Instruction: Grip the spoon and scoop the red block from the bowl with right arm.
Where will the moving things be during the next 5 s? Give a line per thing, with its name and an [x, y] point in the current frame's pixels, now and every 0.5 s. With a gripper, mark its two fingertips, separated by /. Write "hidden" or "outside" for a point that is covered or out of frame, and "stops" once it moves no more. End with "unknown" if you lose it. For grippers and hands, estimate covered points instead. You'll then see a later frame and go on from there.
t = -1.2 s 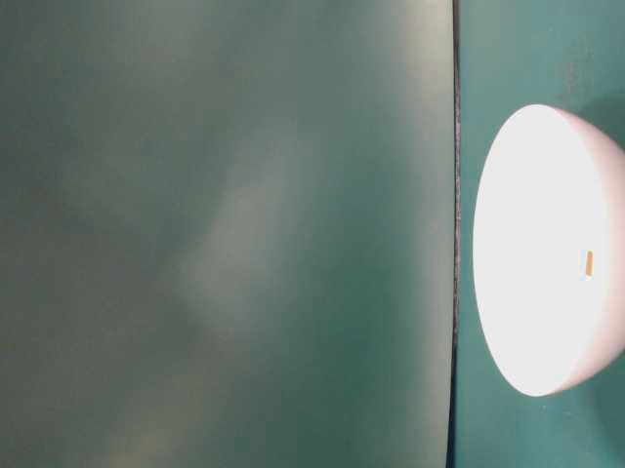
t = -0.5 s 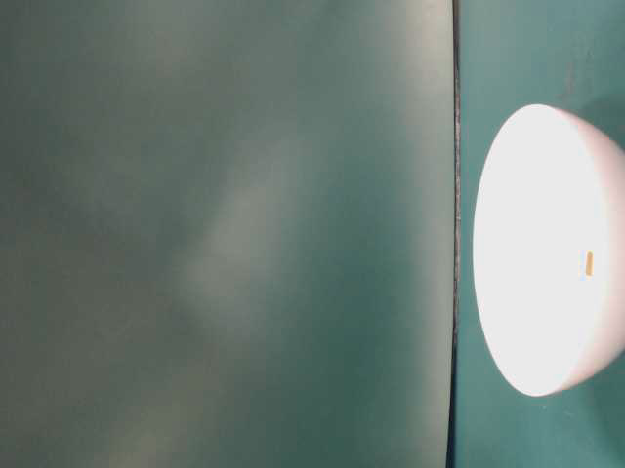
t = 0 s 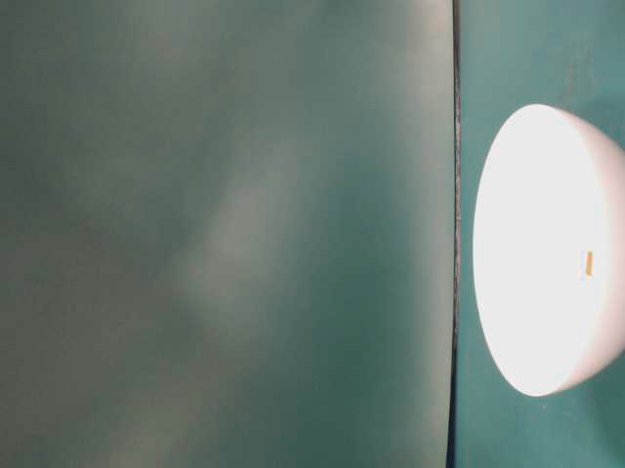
red plastic spoon: hidden hidden hidden hidden [515, 60] [450, 124] [523, 150] [530, 151] [531, 188] [519, 222] [481, 194]
red block: [598, 264] [598, 264] [598, 264] [598, 264] [598, 264] [598, 264] [598, 264] [598, 270] [584, 302] [558, 322] [509, 281]
robot's right gripper: outside outside outside outside outside [380, 59]/[404, 59] [464, 120]/[469, 112] [478, 133]/[472, 125] [497, 175]/[486, 165] [475, 220]/[467, 204] [474, 155]/[465, 149]

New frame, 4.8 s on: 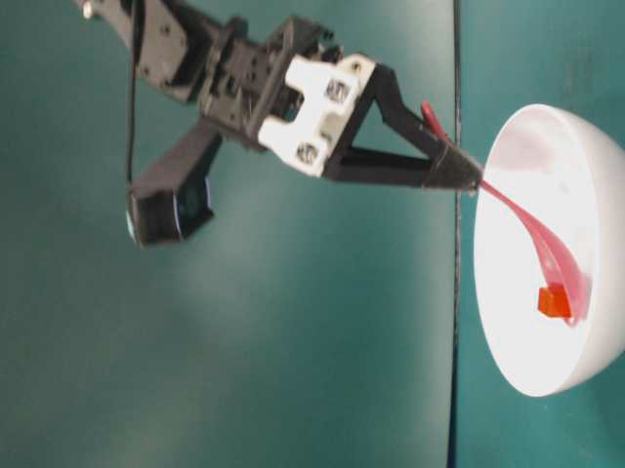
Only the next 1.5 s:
red plastic spoon: [516, 213] [428, 167] [256, 199] [258, 196]
red block: [555, 301] [439, 251] [268, 281] [271, 279]
robot's right gripper: [473, 196]/[465, 182] [399, 110]/[397, 113] [198, 139]/[214, 146] [201, 135]/[217, 144]

